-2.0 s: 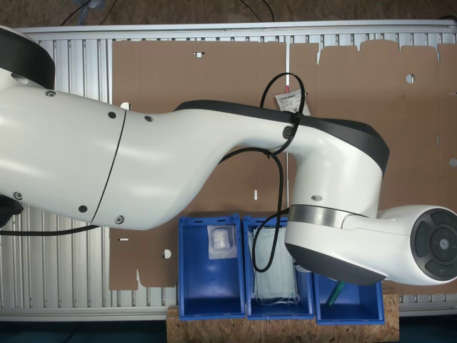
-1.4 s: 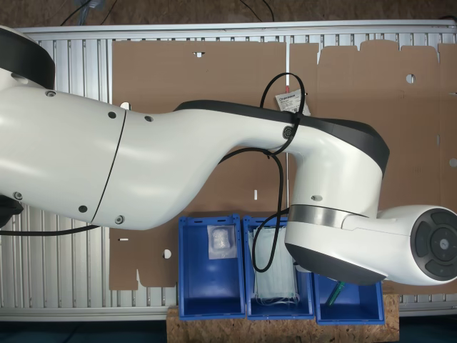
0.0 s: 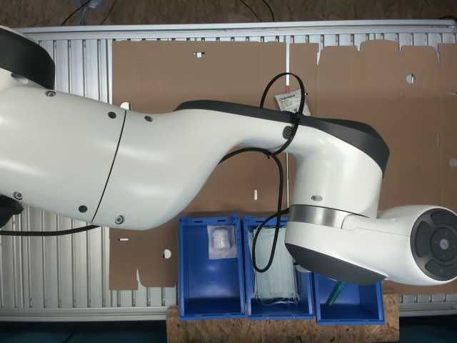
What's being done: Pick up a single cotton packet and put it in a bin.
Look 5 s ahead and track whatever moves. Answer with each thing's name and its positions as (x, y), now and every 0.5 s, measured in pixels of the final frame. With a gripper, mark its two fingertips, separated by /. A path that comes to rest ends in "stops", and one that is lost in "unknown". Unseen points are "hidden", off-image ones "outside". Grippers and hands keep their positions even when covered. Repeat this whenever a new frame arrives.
gripper: (356, 241)/(315, 251) (356, 241)/(315, 251) (356, 241)/(315, 251) (356, 241)/(315, 251) (356, 241)/(315, 251) (356, 241)/(315, 251) (350, 206)/(311, 219) (345, 149)/(310, 167) (330, 115)/(298, 136) (311, 110)/(281, 130) (304, 110)/(275, 130)

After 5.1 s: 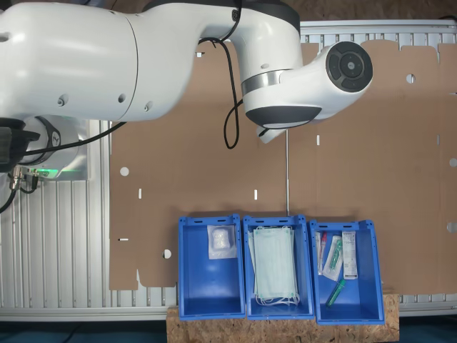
gripper: (305, 110)/(276, 130) (307, 109)/(279, 127) (309, 106)/(281, 123) (313, 99)/(286, 115) (306, 101)/(280, 117) (308, 101)/(282, 117) (308, 101)/(282, 117) (308, 101)/(282, 117) (308, 101)/(282, 117) (308, 101)/(282, 117) (300, 106)/(291, 112)

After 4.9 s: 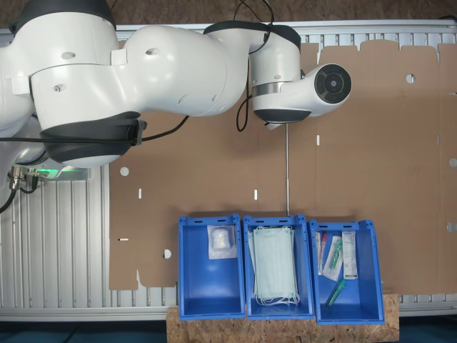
gripper: (303, 104)/(287, 114) (298, 107)/(293, 111) (298, 107)/(293, 111) (299, 107)/(293, 111) (298, 107)/(293, 110) (306, 110)/(300, 113) (300, 130)/(294, 133) (277, 160)/(270, 162) (256, 189)/(249, 190) (244, 225)/(236, 225) (232, 238)/(224, 238)

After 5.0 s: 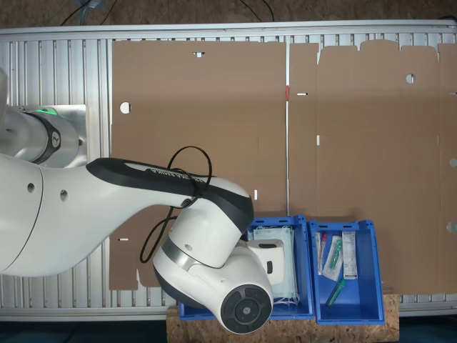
gripper: (232, 238)/(224, 238) (225, 244)/(218, 245) (225, 245)/(218, 246) (225, 245)/(218, 247) (224, 245)/(218, 247) (224, 245)/(217, 248) (224, 246)/(217, 248) (228, 244)/(213, 250) (237, 241)/(204, 253) stops

